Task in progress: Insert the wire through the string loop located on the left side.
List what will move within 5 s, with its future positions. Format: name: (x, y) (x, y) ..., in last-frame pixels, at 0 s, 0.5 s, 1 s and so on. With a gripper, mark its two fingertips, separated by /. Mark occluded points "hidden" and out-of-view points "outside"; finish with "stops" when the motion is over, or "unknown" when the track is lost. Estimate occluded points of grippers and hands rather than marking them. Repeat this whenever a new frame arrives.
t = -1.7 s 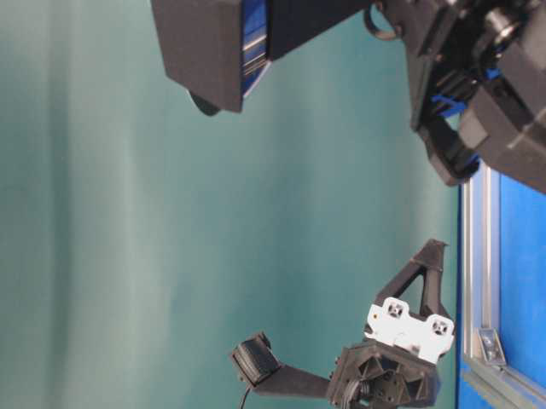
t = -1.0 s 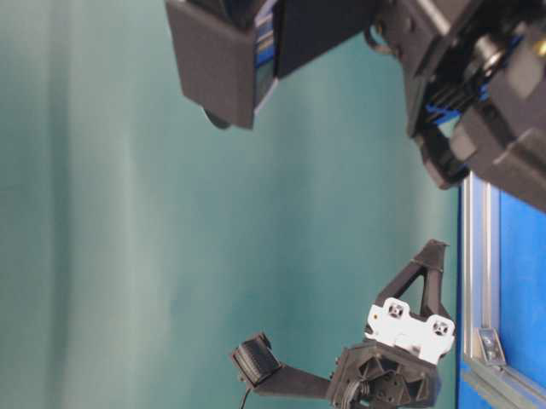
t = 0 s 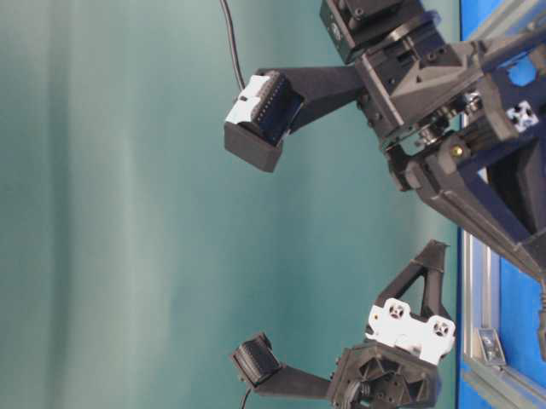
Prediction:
black wire with USB plug: (543, 328) (542, 364) (544, 375) (544, 375) (544, 375) (544, 375) (544, 375) hidden hidden hidden hidden
left gripper: (445, 245)/(434, 241) (445, 245)/(434, 241) (445, 245)/(434, 241) (445, 245)/(434, 241) (445, 245)/(434, 241) (445, 245)/(434, 241) (445, 245)/(434, 241) (445, 245)/(434, 241) (445, 245)/(434, 241) (446, 246)/(434, 243) (457, 320)/(446, 316)
right gripper: (544, 274)/(543, 280) (544, 311)/(543, 317) outside outside outside outside outside outside outside outside outside

